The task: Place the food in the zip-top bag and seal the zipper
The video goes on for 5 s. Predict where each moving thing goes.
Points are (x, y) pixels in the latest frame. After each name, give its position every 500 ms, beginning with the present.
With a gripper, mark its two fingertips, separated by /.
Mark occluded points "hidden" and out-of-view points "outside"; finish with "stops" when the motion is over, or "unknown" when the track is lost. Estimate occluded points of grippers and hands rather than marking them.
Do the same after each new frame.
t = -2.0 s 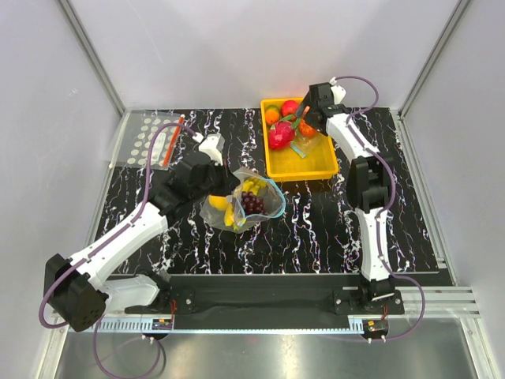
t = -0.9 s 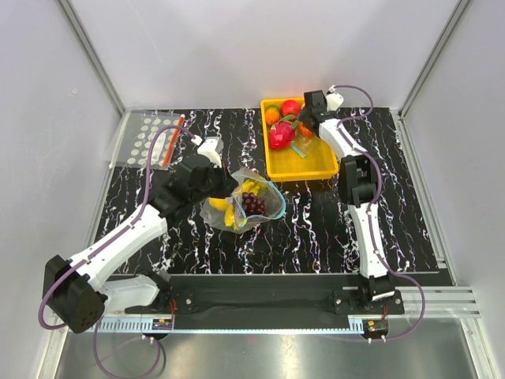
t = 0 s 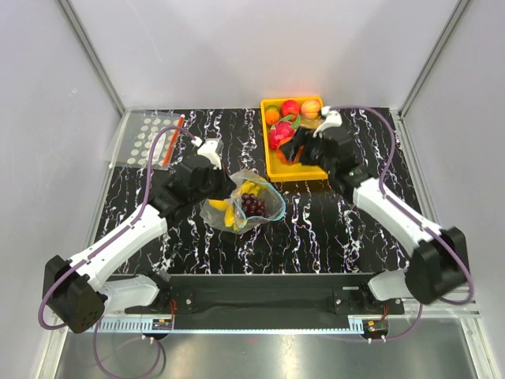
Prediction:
clear zip-top bag with blue zipper: (241, 201) (239, 202) (235, 205) (220, 219) (234, 222) (229, 214) (229, 208) (246, 204) (252, 208) stops
small orange pumpkin: (289, 152) (267, 188) (248, 194) (246, 190) (248, 197) (240, 214) (240, 212) (253, 201) (262, 202) (257, 198) (253, 195)
dark purple grape bunch: (253, 205) (248, 205) (248, 208) (241, 208) (252, 213) (246, 217) (247, 215) (262, 212) (267, 212) stops
yellow banana bunch: (240, 205) (235, 206) (230, 214) (216, 222) (235, 228) (220, 220) (218, 213) (239, 212) (245, 216) stops
yellow lemon: (219, 202) (216, 201) (210, 204) (192, 221) (212, 226) (206, 204) (208, 198) (226, 198) (230, 203) stops
robot's left gripper: (235, 185)/(235, 185) (234, 181)/(234, 181) (241, 184)/(241, 184) (247, 187)/(247, 187) (250, 191)/(250, 191) (249, 195)/(249, 195) (248, 192)/(248, 192) (252, 179)/(252, 179) (257, 181)/(257, 181) stops
robot's right gripper: (283, 147)/(301, 148) (262, 191)/(277, 183) (242, 193)/(257, 186) (236, 189)/(254, 183) (245, 199)/(260, 194) (232, 210)/(243, 203) (233, 206)/(246, 199) (244, 194)/(261, 189) (249, 196)/(270, 189) (253, 193)/(274, 187) (266, 191)/(284, 186)

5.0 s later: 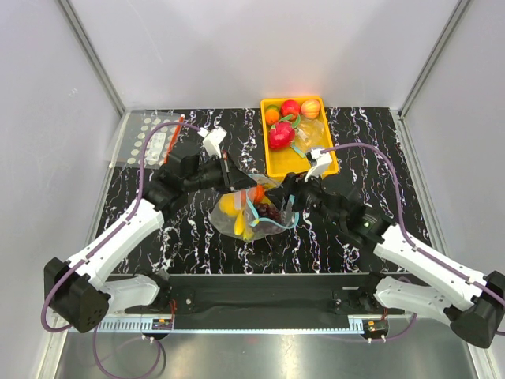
clear zip-top bag with blue zipper: (252, 208) (250, 208) (249, 208) (265, 201) (263, 216) (277, 205) (278, 204) (282, 199) (282, 199) (282, 199) (278, 211)
small orange pumpkin: (252, 194) (251, 193) (250, 193) (256, 197) (254, 212) (270, 196) (269, 195) (271, 192) (271, 192) (271, 191) (271, 199)
dark purple grape bunch: (267, 212) (264, 212) (264, 212) (268, 202) (274, 210) (274, 211) (276, 211) (278, 209) (278, 209) (277, 208) (269, 216)
yellow banana bunch: (248, 214) (248, 212) (248, 212) (273, 208) (275, 217) (287, 211) (289, 208) (291, 204) (290, 204) (290, 204) (284, 215)
yellow lemon: (230, 205) (228, 204) (227, 203) (249, 213) (251, 235) (271, 224) (275, 222) (279, 219) (279, 219) (278, 221) (264, 235)
robot's left gripper: (256, 182)/(256, 182) (254, 183)/(254, 183) (254, 184)/(254, 184) (263, 190)/(263, 190) (267, 195)/(267, 195) (263, 198)/(264, 198) (240, 189)/(261, 199) (249, 230)/(267, 245) (259, 228)/(280, 245) (274, 225)/(274, 225) (256, 216)/(256, 216)
robot's right gripper: (266, 191)/(284, 186) (284, 212)/(301, 210) (286, 220)/(294, 221) (279, 196)/(279, 196) (280, 194)/(280, 194) (286, 202)/(286, 202) (293, 195)/(293, 195) (296, 190)/(296, 190) (294, 190)/(294, 190) (297, 190)/(297, 190) (296, 184)/(319, 184)

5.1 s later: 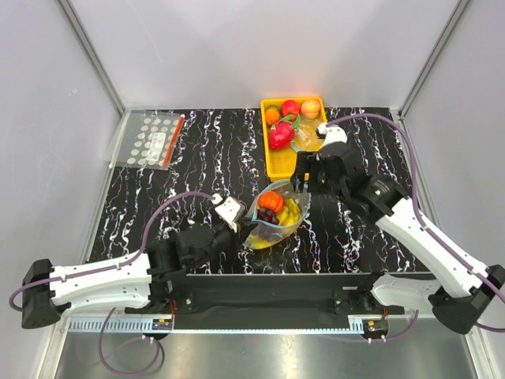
clear zip-top bag with blue zipper: (276, 215) (275, 215) (274, 215) (274, 216) (274, 216) (274, 216) (271, 211) (270, 205) stops
small orange pumpkin: (271, 202) (271, 202) (271, 203) (271, 203) (270, 203) (270, 203) (271, 197) (275, 191) stops
dark purple grape bunch: (267, 219) (266, 220) (265, 222) (264, 223) (264, 223) (264, 223) (259, 221) (257, 209) stops
yellow banana bunch: (282, 220) (281, 220) (280, 220) (280, 220) (280, 220) (279, 221) (274, 218) (271, 216) stops
yellow lemon: (259, 239) (259, 240) (259, 240) (259, 240) (259, 240) (257, 240) (251, 232) (246, 216) (245, 212) stops
robot's left gripper: (256, 221)/(256, 221) (252, 224)/(253, 224) (239, 226)/(256, 243) (239, 226)/(252, 241) (244, 227)/(251, 236) (249, 225)/(252, 229) (246, 210)/(246, 210) (243, 192)/(243, 192) stops
robot's right gripper: (293, 179)/(316, 177) (296, 189)/(304, 187) (303, 189)/(303, 189) (302, 190)/(302, 190) (301, 191)/(301, 191) (301, 191)/(301, 191) (300, 190)/(305, 188) (287, 179)/(301, 170) (252, 176)/(257, 165) (240, 188)/(242, 178) (240, 190)/(240, 186)

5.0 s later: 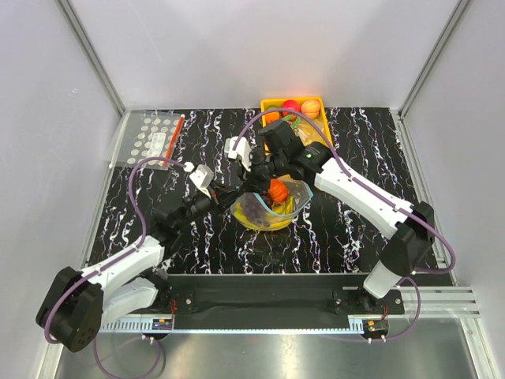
clear zip-top bag with blue zipper: (271, 204) (266, 204) (255, 205) (243, 206) (235, 207) (233, 206) (234, 206) (242, 200) (252, 196) (242, 206) (245, 205)
small orange pumpkin: (276, 191) (272, 192) (264, 195) (255, 198) (247, 197) (245, 197) (245, 197) (253, 191) (260, 185) (250, 191) (253, 189)
dark purple grape bunch: (256, 205) (251, 205) (241, 204) (232, 204) (224, 205) (221, 204) (220, 203) (229, 197) (239, 195) (229, 206) (233, 204)
yellow banana bunch: (269, 216) (264, 216) (253, 217) (246, 220) (240, 222) (238, 222) (239, 221) (243, 216) (250, 213) (246, 219) (246, 217)
yellow lemon: (245, 212) (240, 210) (231, 207) (223, 207) (217, 206) (215, 205) (215, 204) (222, 200) (232, 202) (226, 212) (229, 212)
robot's left gripper: (244, 189)/(244, 189) (239, 185)/(239, 185) (223, 181)/(223, 181) (206, 179)/(206, 179) (202, 180)/(202, 180) (200, 178)/(200, 178) (202, 177)/(202, 177) (199, 176)/(207, 176) (194, 175)/(209, 176) (179, 169)/(203, 172) (163, 186)/(191, 193)
robot's right gripper: (240, 190)/(240, 187) (239, 186)/(239, 186) (243, 188)/(243, 188) (262, 201)/(262, 201) (274, 210)/(274, 210) (269, 217)/(278, 202) (245, 202)/(253, 189) (251, 197)/(251, 197) (272, 170)/(291, 159) (290, 161)/(317, 152) (324, 181)/(352, 176)

